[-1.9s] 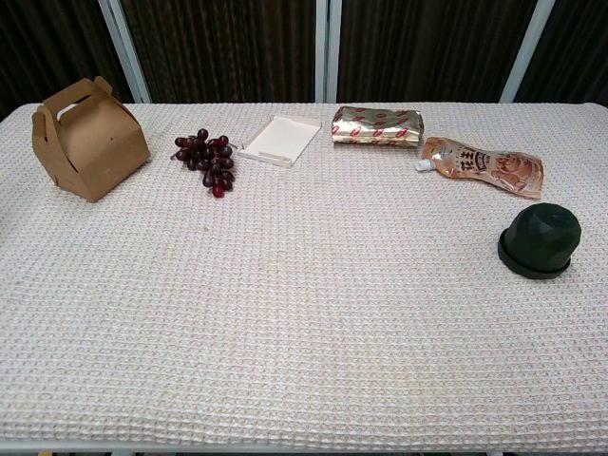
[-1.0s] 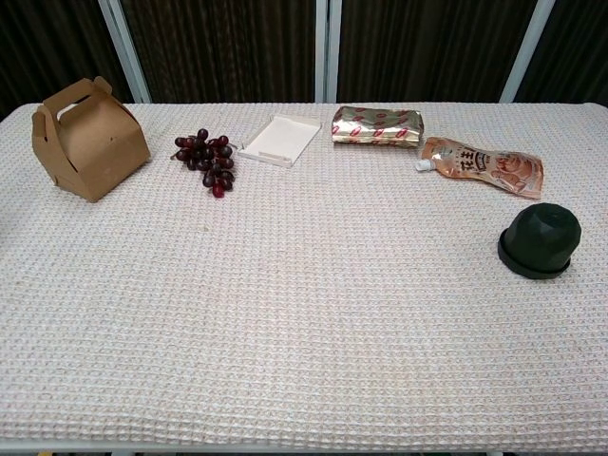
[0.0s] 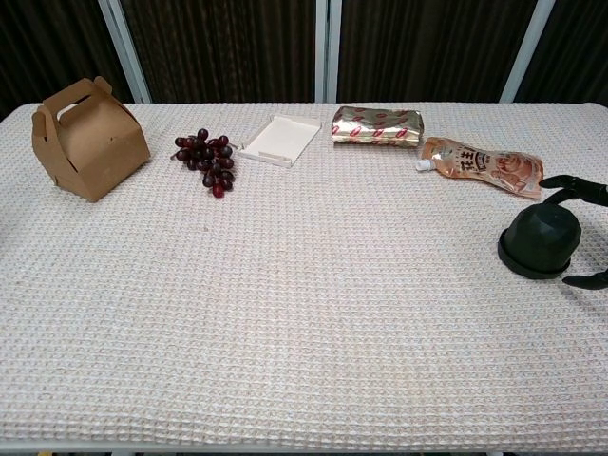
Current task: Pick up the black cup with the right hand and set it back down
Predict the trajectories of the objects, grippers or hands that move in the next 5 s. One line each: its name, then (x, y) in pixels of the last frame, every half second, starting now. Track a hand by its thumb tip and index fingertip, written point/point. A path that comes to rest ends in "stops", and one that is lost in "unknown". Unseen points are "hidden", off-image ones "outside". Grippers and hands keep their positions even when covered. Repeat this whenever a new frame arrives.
black dice cup: (541, 237) (541, 237) (540, 236) (538, 232) (546, 179) (585, 33) (561, 130) (553, 84) (544, 136) hidden (541, 65)
black round cup base: (534, 253) (534, 253) (533, 252) (531, 248) (535, 194) (577, 40) (554, 140) (543, 100) (537, 153) hidden (527, 87)
right robot hand: (563, 279)/(540, 183) (551, 282)/(528, 187) (541, 279)/(520, 187) (535, 274)/(516, 184) (537, 224)/(522, 137) outside (545, 237)/(515, 172) (547, 138)/(506, 69) (546, 185)/(503, 120) outside (536, 123)/(503, 41)

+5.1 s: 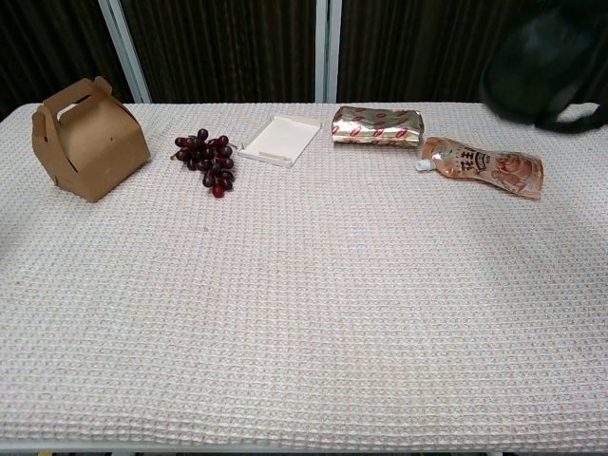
black dice cup: (541, 65) (506, 182) (444, 126) (415, 166) (523, 143) (533, 169) (517, 213) (518, 234) (516, 232) (514, 226) (557, 196)
black round cup base: (527, 87) (503, 199) (438, 145) (411, 184) (515, 162) (527, 184) (512, 226) (511, 248) (509, 247) stops
right robot hand: (536, 123)/(503, 41) (519, 227)/(470, 163) (455, 179)/(407, 99) (427, 215)/(381, 139) (524, 190)/(492, 122) (534, 213)/(503, 147) (521, 253)/(488, 191) (523, 273)/(488, 206) (530, 261)/(493, 187) (525, 250)/(496, 190) (568, 220)/(545, 159)

